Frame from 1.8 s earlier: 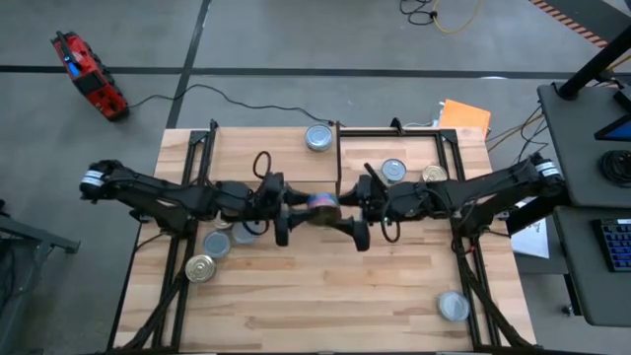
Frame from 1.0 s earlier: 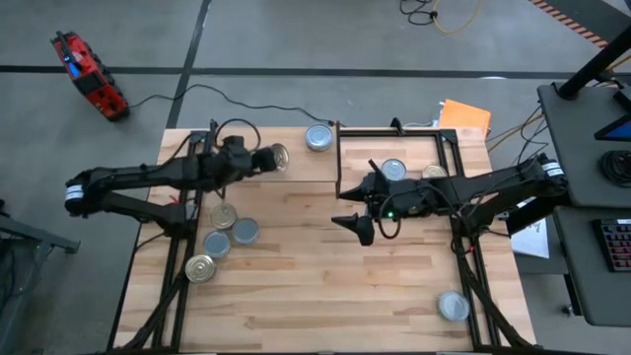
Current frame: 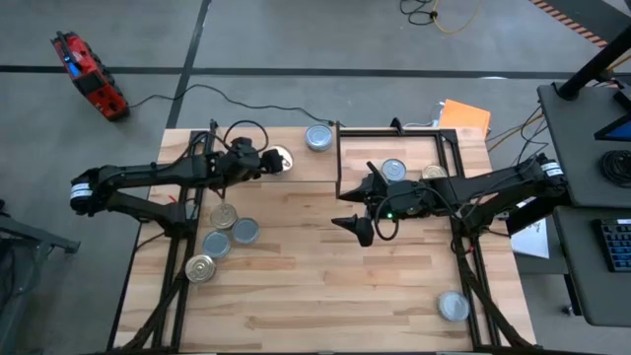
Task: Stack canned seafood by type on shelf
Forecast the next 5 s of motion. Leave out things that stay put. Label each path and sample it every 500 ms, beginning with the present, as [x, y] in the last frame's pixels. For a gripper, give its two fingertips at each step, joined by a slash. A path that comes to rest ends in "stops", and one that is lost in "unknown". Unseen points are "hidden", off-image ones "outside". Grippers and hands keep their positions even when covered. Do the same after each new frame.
robot's left gripper: [267, 162]/[282, 157] [269, 168]/[285, 165] [262, 164]/[279, 161] [285, 175]/[287, 178] [284, 167]/[284, 167] [280, 171]/[280, 171] [272, 169]/[272, 169] [279, 154]/[279, 154] [283, 156]/[283, 156] [286, 181]/[286, 181] [291, 205]/[291, 205]
robot's right gripper: [333, 220]/[339, 199] [333, 220]/[339, 199] [334, 221]/[341, 200] [334, 219]/[341, 198] [334, 219]/[341, 198] [334, 219]/[341, 198] [334, 219]/[341, 198] [336, 219]/[344, 199] [356, 203]/[372, 192] [365, 181]/[373, 177] [377, 179]/[377, 179]

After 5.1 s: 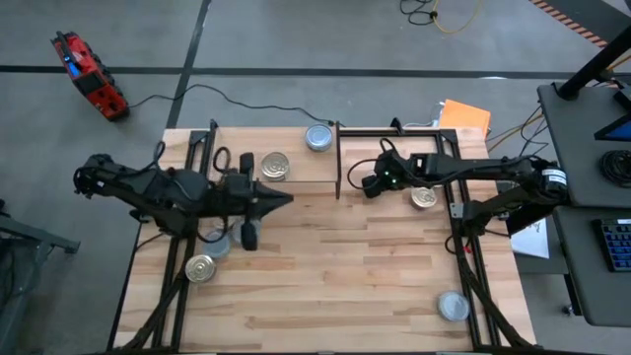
gold-lidded can with blue label: [375, 186] [375, 187] [376, 187] [372, 208] [367, 228] [365, 237] stops
robot's left gripper: [293, 198]/[293, 198] [291, 183]/[291, 183] [289, 181]/[289, 181] [288, 193]/[288, 193] [302, 217]/[302, 217] [313, 258]/[313, 258] [333, 259]/[333, 259] [354, 254]/[354, 254] [357, 237]/[357, 237] stops
robot's right gripper: [376, 181]/[376, 181] [377, 182]/[377, 182] [375, 191]/[375, 191] [371, 220]/[372, 220] [358, 235]/[358, 235] [373, 230]/[373, 230] [387, 228]/[387, 228] [389, 233]/[389, 233] [389, 233]/[389, 232] [387, 223]/[387, 223] [387, 225]/[387, 225]

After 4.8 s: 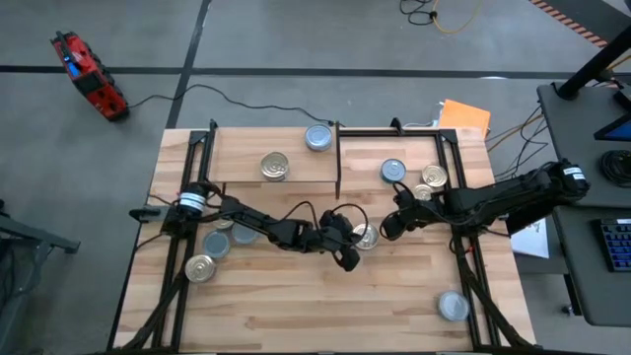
robot's left gripper: [361, 237]/[361, 237] [359, 238]/[359, 238] [356, 240]/[356, 240] [356, 241]/[356, 241] [355, 244]/[355, 244] [354, 244]/[354, 244] [354, 245]/[354, 245] [353, 246]/[353, 246] stops
robot's right gripper: [387, 225]/[387, 225] [385, 230]/[386, 229] [378, 230]/[386, 226] [371, 234]/[381, 227] [370, 237]/[380, 230] [369, 237]/[379, 230] [369, 237]/[380, 230] [368, 237]/[379, 229] [365, 238]/[374, 227] [359, 244]/[363, 233] [360, 241]/[363, 234]

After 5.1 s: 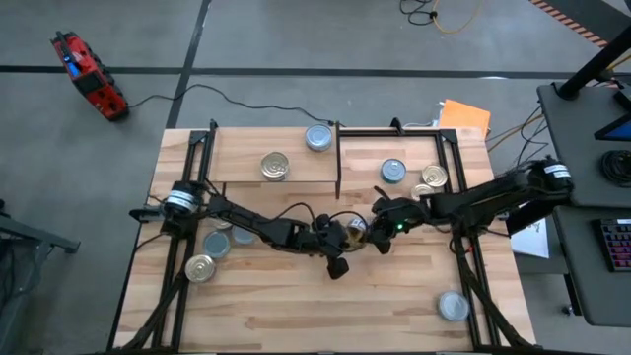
gold-lidded can with blue label: [357, 231] [355, 211] [347, 207] [346, 214] [343, 220] [339, 221] [334, 221] [325, 218] [319, 215] [305, 197] [284, 170]
robot's left gripper: [349, 247]/[349, 247] [339, 224]/[339, 224] [328, 210]/[328, 210] [322, 237]/[322, 237] [321, 219]/[320, 219] [321, 213]/[320, 225] [321, 212]/[321, 226] [321, 212]/[322, 226] [321, 216]/[321, 224] [311, 188]/[314, 193] [276, 163]/[281, 161]
robot's right gripper: [360, 239]/[363, 232] [359, 216]/[361, 212] [353, 212]/[353, 208] [356, 222]/[353, 214] [352, 227]/[350, 218] [347, 229]/[345, 220] [342, 229]/[340, 220] [331, 220]/[330, 210] [327, 225]/[325, 215] [336, 218]/[339, 202] [340, 219]/[344, 204]

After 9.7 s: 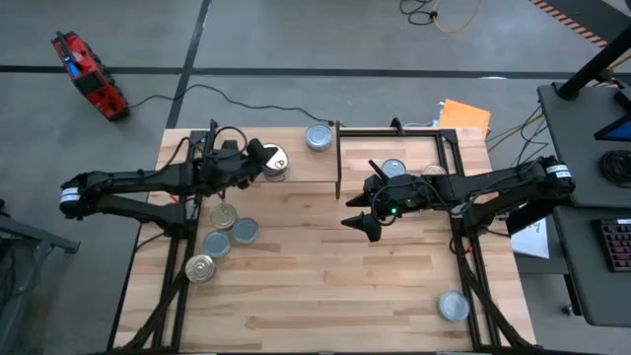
robot's left gripper: [269, 160]/[277, 149] [276, 164]/[285, 153] [275, 169]/[284, 158] [272, 163]/[282, 153] [275, 164]/[284, 153] [269, 167]/[280, 157] stops

